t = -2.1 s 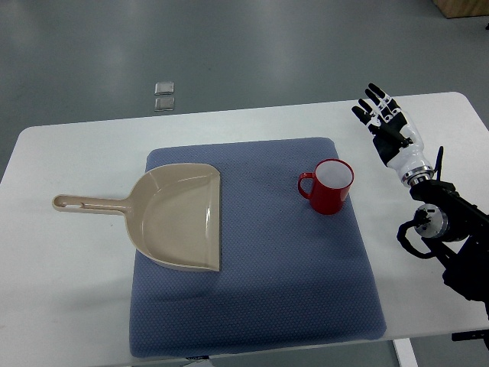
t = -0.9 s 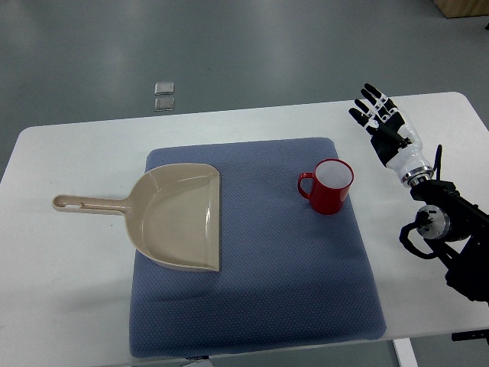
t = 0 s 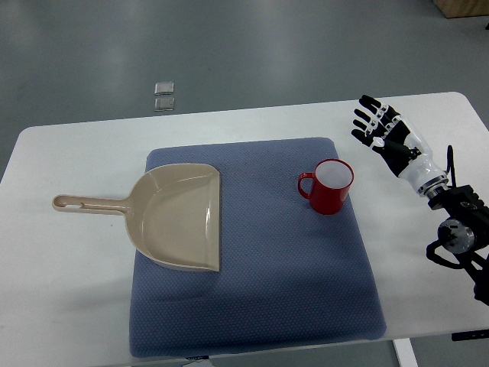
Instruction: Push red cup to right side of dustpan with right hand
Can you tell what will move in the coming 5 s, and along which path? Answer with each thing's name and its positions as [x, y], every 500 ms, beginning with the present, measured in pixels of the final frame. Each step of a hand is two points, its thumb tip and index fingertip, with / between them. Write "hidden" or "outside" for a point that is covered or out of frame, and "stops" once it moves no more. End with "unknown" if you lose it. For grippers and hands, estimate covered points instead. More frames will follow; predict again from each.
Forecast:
red cup: [329, 187] [329, 187] [329, 187] [329, 187] [329, 187] [328, 186] [327, 186] [329, 187] [327, 187] [322, 190] [316, 192]
black and white robot hand: [374, 148]/[361, 97] [345, 155]/[345, 115] [338, 174]/[335, 131] [341, 182]/[335, 139] [341, 188]/[334, 146] [339, 190]/[333, 149] [336, 191]/[329, 149] [334, 193]/[328, 151] [324, 197]/[319, 156] [314, 201]/[308, 161] [308, 204]/[302, 164]

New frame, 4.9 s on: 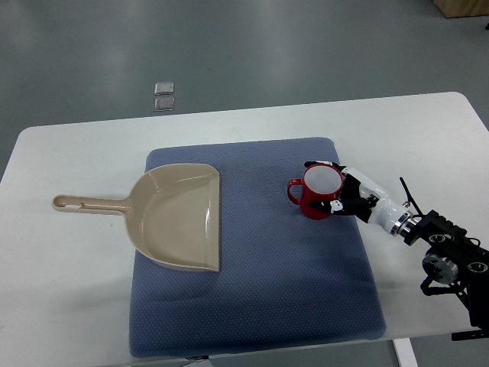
red cup: [318, 192] [308, 194] [299, 196] [288, 200] [276, 204] [265, 208] [258, 213] [250, 217] [246, 221] [236, 226] [230, 232]
black and white robot hand: [309, 204]/[304, 164] [300, 204]/[295, 164] [290, 205]/[286, 165] [278, 208]/[274, 168] [266, 213]/[262, 172] [256, 218]/[251, 176] [250, 225]/[244, 183] [244, 231]/[236, 187] [239, 234]/[230, 190] [230, 238]/[220, 192] [222, 245]/[212, 198]

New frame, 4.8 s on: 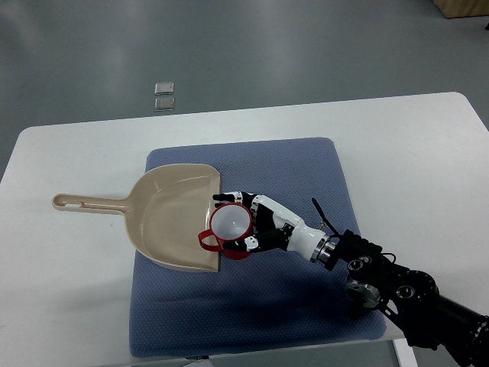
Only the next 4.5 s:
black and white robot hand: [223, 244]/[212, 197] [222, 248]/[211, 200] [222, 246]/[211, 199] [223, 245]/[212, 198] [227, 245]/[215, 198] [233, 245]/[219, 199] [245, 241]/[232, 196] [258, 237]/[245, 192] [280, 200]/[273, 158] [310, 151]/[317, 113]

